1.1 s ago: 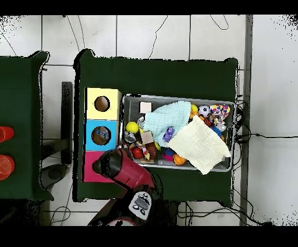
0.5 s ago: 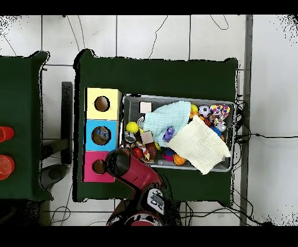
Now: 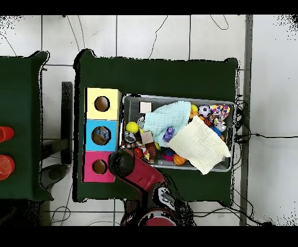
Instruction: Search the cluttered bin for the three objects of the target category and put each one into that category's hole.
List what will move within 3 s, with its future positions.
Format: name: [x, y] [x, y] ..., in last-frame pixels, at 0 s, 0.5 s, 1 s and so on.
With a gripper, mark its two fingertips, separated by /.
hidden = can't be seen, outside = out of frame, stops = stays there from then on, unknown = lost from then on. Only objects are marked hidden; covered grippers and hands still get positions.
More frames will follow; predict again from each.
gripper: [130, 149]/[132, 158] [130, 148]/[132, 156] [130, 148]/[132, 156] [129, 148]/[132, 155] [130, 148]/[132, 154] [131, 149]/[131, 149] [131, 146]/[131, 146]

